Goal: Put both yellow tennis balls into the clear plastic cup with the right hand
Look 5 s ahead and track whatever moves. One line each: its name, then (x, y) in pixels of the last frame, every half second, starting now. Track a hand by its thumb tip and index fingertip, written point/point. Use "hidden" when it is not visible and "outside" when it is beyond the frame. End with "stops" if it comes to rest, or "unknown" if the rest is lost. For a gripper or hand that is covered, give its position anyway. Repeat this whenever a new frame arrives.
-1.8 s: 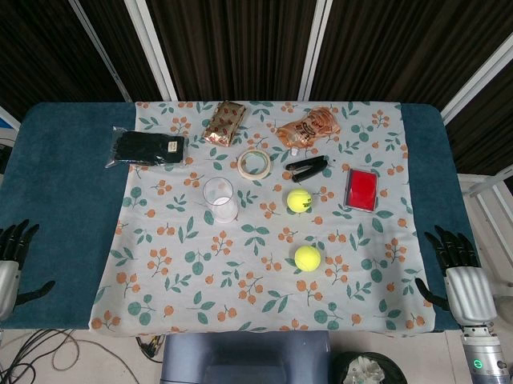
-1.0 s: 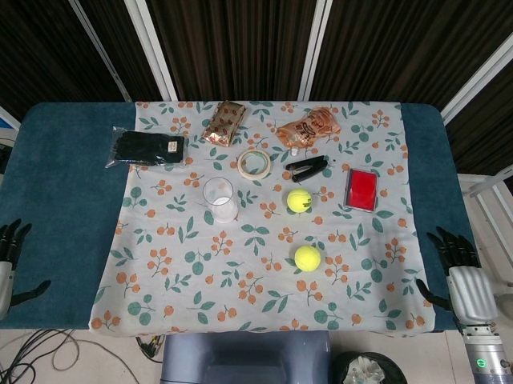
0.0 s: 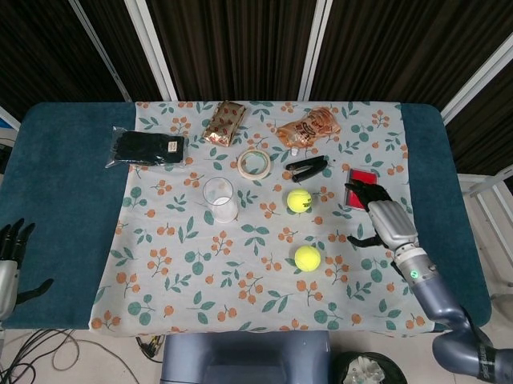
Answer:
yellow tennis ball: (299, 201) (299, 201) (299, 201) (299, 201) (299, 201) (300, 198) (302, 199) (290, 177) (271, 162) (233, 176) (221, 186)
left robot hand: (52, 280)/(34, 224) (52, 280)/(34, 224) (50, 279)/(30, 223) (48, 279)/(28, 223) (46, 278)/(25, 222) (44, 278)/(22, 222) (45, 280)/(23, 223) (44, 280)/(21, 223) (43, 280)/(20, 223) (45, 281)/(24, 225) (50, 283)/(30, 226)
right robot hand: (348, 237)/(345, 185) (308, 231)/(302, 180) (294, 225)/(290, 180) (291, 217)/(289, 180) (289, 214)/(287, 182) (294, 211)/(293, 185) (296, 211)/(294, 187) (284, 191)/(281, 165) (265, 177)/(261, 149) (228, 191)/(222, 163) (216, 201)/(210, 173)

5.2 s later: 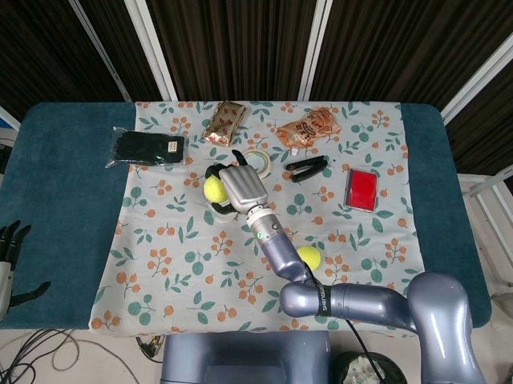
yellow tennis ball: (217, 189) (220, 206) stops
yellow tennis ball: (307, 258) (307, 258) (307, 258) (307, 258) (307, 258) (307, 259) (306, 262) (306, 244) (275, 194) (237, 185) (224, 186)
left robot hand: (50, 283)/(30, 226) (46, 282)/(26, 225) (36, 280)/(11, 223) (41, 280)/(18, 224) (43, 280)/(22, 224) (44, 280)/(24, 225) (43, 279)/(23, 226) (42, 280)/(24, 228) (44, 280)/(26, 229) (43, 279)/(24, 227) (41, 278)/(22, 227)
right robot hand: (212, 204)/(206, 177) (212, 209)/(204, 165) (250, 198)/(242, 152) (292, 242)/(281, 198) (308, 269)/(295, 228) (306, 278)/(294, 242) (301, 274)/(293, 252) (300, 257)/(293, 236) (269, 208)/(261, 186) (229, 199)/(224, 176) (216, 205)/(208, 173)

